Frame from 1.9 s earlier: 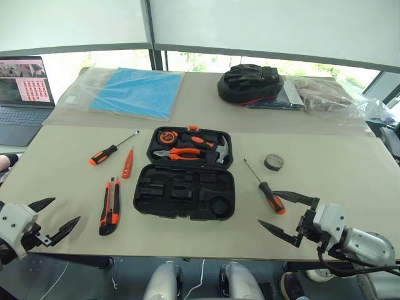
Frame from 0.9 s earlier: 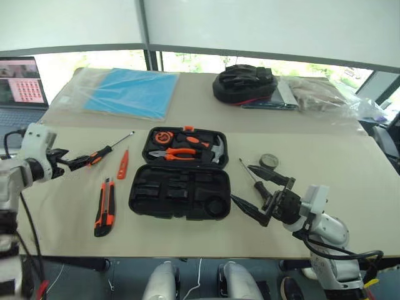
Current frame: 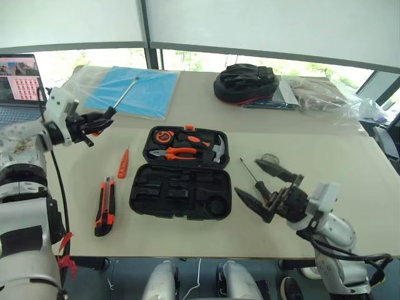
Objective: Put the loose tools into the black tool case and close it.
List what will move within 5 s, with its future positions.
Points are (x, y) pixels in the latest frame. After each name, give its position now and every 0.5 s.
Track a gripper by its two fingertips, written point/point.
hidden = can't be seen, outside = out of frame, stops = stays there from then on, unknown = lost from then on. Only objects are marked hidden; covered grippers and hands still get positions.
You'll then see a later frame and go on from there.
black tool case: (182, 174) (182, 174) (185, 174) (189, 172) (192, 171) (191, 171) (190, 171) (188, 171) stops
orange and black flathead screwdriver: (111, 111) (164, 164) (172, 172) (178, 170) (181, 168) (180, 169) stops
orange voltage tester pen: (124, 164) (124, 164) (126, 163) (131, 161) (132, 161) (130, 161) (130, 162) (128, 163) stops
orange and black utility knife: (106, 208) (106, 208) (108, 206) (112, 204) (114, 203) (111, 204) (111, 204) (110, 206) stops
left gripper: (107, 115)/(113, 121) (166, 162)/(166, 167) (174, 171)/(173, 175) (181, 168)/(179, 173) (184, 165)/(183, 169) (183, 161)/(182, 164) (181, 166)/(181, 172) (167, 168)/(168, 184) (152, 169)/(155, 197) (147, 175)/(147, 209) (137, 180)/(143, 212)
right gripper: (254, 161)/(234, 187) (249, 160)/(237, 189) (246, 161)/(233, 186) (241, 166)/(228, 191) (237, 172)/(224, 197) (236, 179)/(223, 204) (247, 181)/(232, 203) (267, 188)/(250, 207) (288, 195)/(268, 211) (291, 193)/(272, 206) (277, 185)/(266, 193)

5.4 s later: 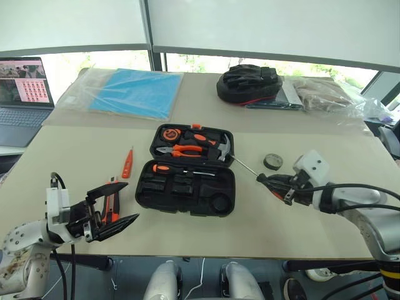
black tool case: (188, 171) (184, 171) (184, 171) (184, 172) (182, 174) (181, 174) (179, 175) stops
orange and black flathead screwdriver: (179, 171) (176, 171) (175, 171) (176, 172) (173, 173) (173, 173) (171, 174) stops
orange and black Phillips screwdriver: (262, 179) (235, 173) (211, 174) (199, 180) (196, 183) (195, 183) (193, 184) stops
orange voltage tester pen: (128, 164) (124, 165) (122, 165) (123, 165) (122, 165) (121, 166) (119, 167) stops
orange and black utility knife: (111, 206) (106, 209) (106, 209) (106, 209) (104, 211) (105, 211) (103, 212) stops
black tape roll: (273, 162) (268, 161) (268, 161) (270, 161) (268, 161) (267, 161) (266, 161) stops
left gripper: (129, 183)/(139, 214) (123, 184)/(134, 214) (115, 186)/(128, 213) (111, 184)/(127, 210) (115, 185)/(130, 211) (119, 184)/(133, 210) stops
right gripper: (266, 178)/(261, 182) (237, 170)/(234, 176) (212, 172)/(211, 177) (199, 177)/(199, 183) (196, 175)/(195, 187) (193, 175)/(192, 184) (191, 175)/(189, 181) (188, 173)/(187, 179) (184, 176)/(184, 181) (181, 180)/(181, 184) (176, 179)/(177, 182)

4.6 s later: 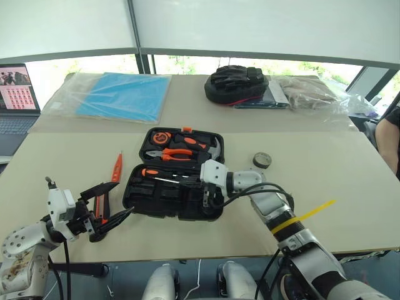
orange voltage tester pen: (118, 167) (118, 167) (120, 167) (123, 164) (121, 162) (118, 161) (138, 166) (154, 178) (162, 183) stops
black tape roll: (263, 160) (264, 160) (266, 161) (269, 162) stops
left gripper: (119, 183)/(134, 208) (107, 188)/(124, 210) (52, 200)/(78, 210) (46, 197)/(72, 201) (75, 182)/(93, 185) (105, 166)/(114, 169) (136, 163)/(138, 170) (153, 173)/(151, 183) (160, 179)/(157, 188) (161, 180)/(157, 189) (168, 172)/(165, 179)
right gripper: (179, 180)/(180, 184) (182, 175)/(183, 183) (215, 162)/(208, 186) (238, 165)/(227, 196) (234, 160)/(223, 193) (229, 155)/(218, 190) (220, 173)/(212, 207) (214, 182)/(206, 213) (214, 179)/(204, 209) stops

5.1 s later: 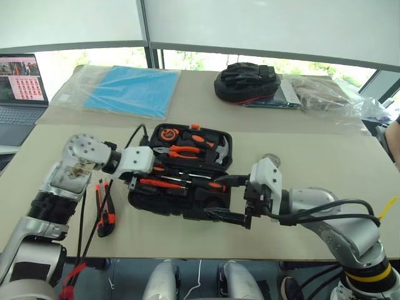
black tool case: (183, 174) (183, 174) (183, 174) (179, 174) (173, 175) (175, 175) (177, 175) stops
orange and black flathead screwdriver: (175, 172) (175, 172) (175, 172) (171, 174) (166, 175) (167, 175) (169, 175) stops
orange and black Phillips screwdriver: (196, 182) (196, 182) (196, 182) (191, 183) (186, 183) (188, 183) (190, 184) stops
orange voltage tester pen: (162, 184) (162, 184) (162, 184) (159, 186) (154, 187) (156, 187) (157, 186) stops
orange and black utility knife: (106, 209) (106, 209) (106, 209) (102, 212) (97, 216) (99, 214) (101, 213) (104, 211) (125, 209) (145, 207) (161, 204)
black tape roll: (271, 162) (271, 162) (271, 162) (265, 161) (259, 159) (261, 160) (263, 161) (267, 162) stops
left gripper: (169, 171)/(167, 176) (170, 169)/(168, 173) (168, 178)/(166, 181) (164, 182)/(162, 186) (152, 177)/(151, 181) (119, 182)/(132, 186) (106, 203)/(125, 200) (96, 219)/(121, 212) (116, 209)/(130, 213) (135, 200)/(140, 213) (152, 192)/(149, 213)
right gripper: (214, 180)/(204, 209) (217, 181)/(207, 208) (217, 181)/(207, 206) (217, 181)/(206, 206) (213, 176)/(203, 204) (213, 178)/(206, 211) (215, 181)/(210, 218) (217, 184)/(214, 223) (223, 187)/(219, 226) (229, 191)/(223, 228) (234, 194)/(226, 231)

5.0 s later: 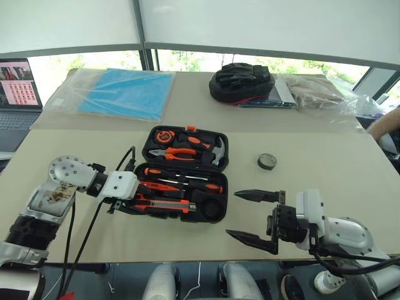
orange and black utility knife: (161, 204) (163, 204) (165, 204) (169, 208) (170, 208) (170, 208) (170, 208) (165, 209) stops
black tape roll: (267, 162) (267, 162) (267, 162) (267, 162) (269, 164) (269, 164) (269, 164) (262, 161) (256, 161) (249, 160) (226, 193)
left gripper: (152, 192)/(149, 213) (154, 193)/(151, 213) (156, 194)/(152, 214) (163, 201)/(161, 204) (174, 202)/(171, 206) (175, 201)/(172, 206) (140, 149)/(148, 172) (143, 156)/(151, 183) (144, 164)/(151, 193) (145, 172)/(152, 202) (144, 183)/(148, 215)
right gripper: (234, 194)/(226, 231) (232, 193)/(224, 230) (230, 193)/(222, 230) (228, 191)/(221, 226) (229, 191)/(221, 226) (229, 191)/(221, 226) (297, 194)/(276, 215) (301, 152)/(283, 175) (276, 157)/(264, 172) (251, 162)/(246, 170) (224, 196)/(219, 206)

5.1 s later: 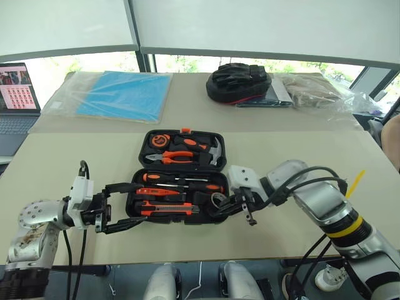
black tool case: (179, 178) (181, 178) (182, 178) (183, 178) (192, 183) (200, 189) (200, 189) (200, 189) (201, 185) (202, 175) (206, 200)
orange and black flathead screwdriver: (171, 179) (173, 179) (174, 179) (174, 179) (182, 183) (190, 190) (190, 190) (189, 190) (190, 189) (191, 186) hidden
orange and black Phillips screwdriver: (192, 187) (194, 187) (196, 187) (196, 187) (205, 192) (213, 199) (213, 199) (213, 200) (213, 198) (214, 193) hidden
orange voltage tester pen: (159, 192) (161, 192) (162, 192) (163, 193) (171, 198) (179, 204) (178, 204) (178, 205) (180, 203) (181, 201) hidden
orange and black utility knife: (166, 209) (169, 209) (170, 209) (171, 210) (179, 215) (186, 223) (186, 223) (186, 224) (188, 222) (191, 217) (193, 219)
black tape roll: (220, 201) (217, 206) (217, 209) (218, 209) (229, 215) (238, 224) (238, 224) (238, 224) (238, 222) (241, 214) (243, 216)
left gripper: (144, 186)/(148, 217) (143, 200)/(140, 236) (119, 169)/(132, 191) (122, 163)/(130, 168) (150, 171)/(151, 174) (159, 175)/(160, 179) (160, 171)/(161, 175) (161, 167)/(162, 171) (161, 163)/(161, 167) (154, 157)/(156, 161) (140, 184)/(148, 201)
right gripper: (219, 204)/(214, 216) (217, 207)/(214, 219) (227, 197)/(233, 224) (235, 171)/(233, 179) (235, 178)/(236, 182) (240, 181)/(241, 184) (239, 176)/(240, 179) (237, 171)/(239, 174) (239, 165)/(240, 169) (244, 156)/(244, 159) (261, 182)/(260, 199)

